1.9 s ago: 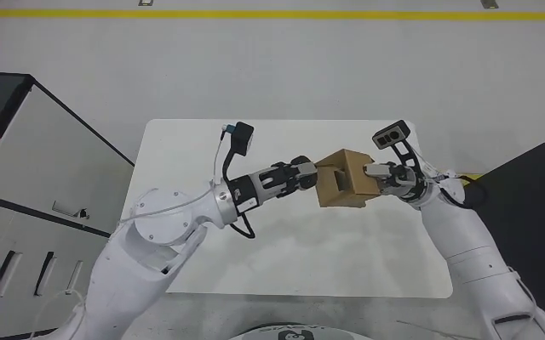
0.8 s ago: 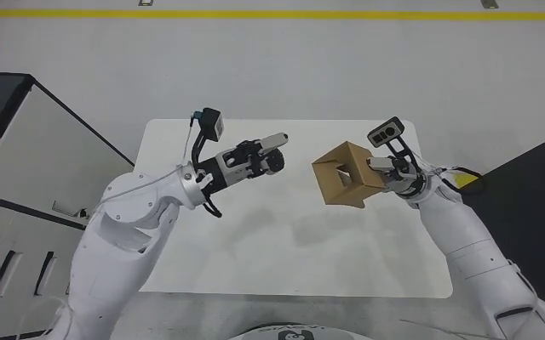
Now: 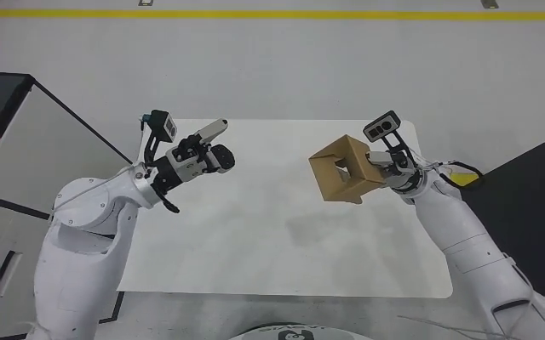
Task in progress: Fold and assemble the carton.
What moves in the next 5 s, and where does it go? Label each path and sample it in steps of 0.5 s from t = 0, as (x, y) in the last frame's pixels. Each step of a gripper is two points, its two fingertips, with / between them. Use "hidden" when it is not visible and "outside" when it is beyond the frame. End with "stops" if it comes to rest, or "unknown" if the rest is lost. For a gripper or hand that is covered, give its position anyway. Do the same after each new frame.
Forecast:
brown cardboard carton: (346, 170) (346, 170) (344, 156) (344, 160) (344, 160) (344, 160) (340, 159) (333, 158) (323, 165) (312, 171) (303, 175)
robot's left gripper: (231, 156)/(224, 121) (210, 150)/(197, 114) stops
robot's right gripper: (361, 162)/(361, 162) (361, 162)/(361, 162) (341, 157)/(341, 157) (329, 170)/(329, 170) (329, 170)/(329, 170) (329, 170)/(329, 170) (332, 170)/(332, 170) (321, 174)/(321, 174) (309, 183)/(310, 182) (305, 187)/(306, 187) (298, 191)/(298, 190)

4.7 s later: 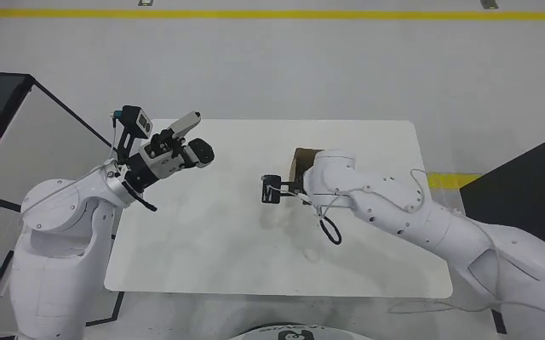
brown cardboard carton: (307, 173) (301, 177) (294, 180) (289, 182) stops
robot's right gripper: (303, 188)/(303, 188) (295, 193)/(295, 192) (290, 200)/(290, 191) (295, 213)/(298, 166) (301, 212)/(304, 163) (301, 212)/(304, 163) (299, 207)/(299, 157) (297, 184)/(296, 172) (288, 182)/(288, 181) (286, 186)/(286, 186) (286, 187)/(286, 187)

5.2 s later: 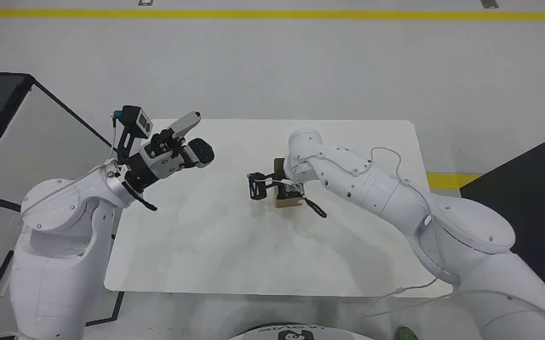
robot's left gripper: (210, 150)/(197, 114) (210, 150)/(197, 114) (210, 150)/(197, 114) (210, 150)/(197, 114) (210, 150)/(197, 114) (210, 150)/(197, 114) (210, 150)/(197, 114) (210, 150)/(197, 114) (210, 150)/(197, 114) (216, 158)/(210, 118) (227, 147)/(228, 119)
robot's right gripper: (286, 189)/(286, 189) (287, 189)/(287, 189) (286, 191)/(286, 190) (283, 184)/(283, 183) (284, 182)/(284, 181) (285, 180)/(285, 179) (290, 180)/(290, 180) (294, 178)/(294, 178) (309, 171)/(309, 171) (317, 165)/(317, 165) (324, 166)/(324, 165)

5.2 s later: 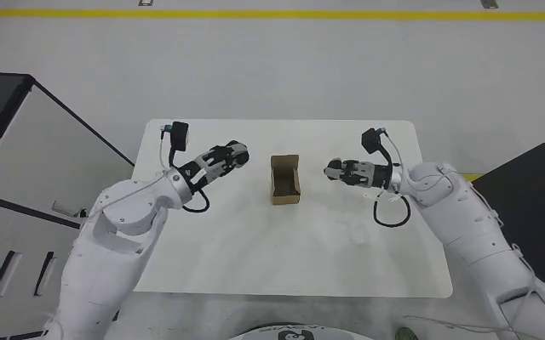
robot's left gripper: (246, 148)/(248, 144) (257, 153)/(257, 153) (267, 165)/(267, 165) (263, 175)/(263, 175) (268, 177)/(268, 176) (274, 177)/(274, 177) (276, 176)/(276, 176) stops
robot's right gripper: (324, 170)/(324, 170) (322, 172)/(322, 172) (318, 174)/(318, 174) (309, 180)/(309, 180) (302, 179)/(302, 179) (292, 174)/(292, 174) (288, 174)/(288, 174) stops

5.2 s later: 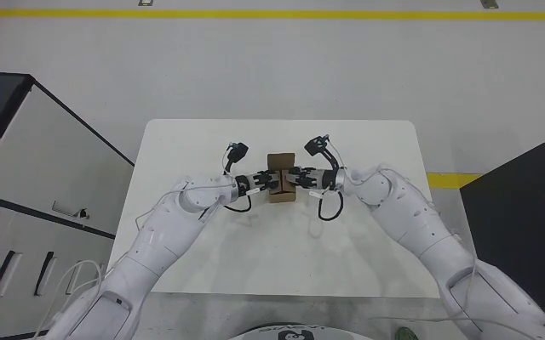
robot's left gripper: (279, 177)/(279, 177) (279, 177)/(279, 177) (278, 177)/(278, 177) (278, 178)/(278, 178) (277, 174)/(281, 171) (268, 184)/(280, 177) (267, 192)/(276, 186) (271, 203)/(279, 194) (268, 194)/(273, 182) (264, 184)/(267, 171) (262, 190)/(267, 177)
robot's right gripper: (287, 177)/(288, 177) (288, 177)/(288, 177) (287, 178)/(288, 178) (288, 179)/(288, 179) (291, 180)/(292, 178) (308, 172)/(305, 160) (317, 148)/(311, 144) (296, 131)/(300, 135) (280, 141)/(286, 148) (285, 146)/(288, 155) (287, 142)/(290, 148)

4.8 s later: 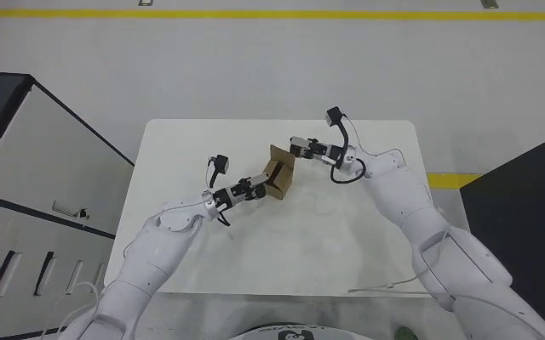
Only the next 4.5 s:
robot's right gripper: (290, 141)/(292, 149) (286, 148)/(288, 156) (291, 151)/(292, 160) (300, 145)/(299, 151) (300, 145)/(299, 151) (300, 145)/(299, 151) (290, 145)/(308, 145) (288, 149)/(309, 150) (288, 150)/(309, 150) (299, 155)/(328, 149)

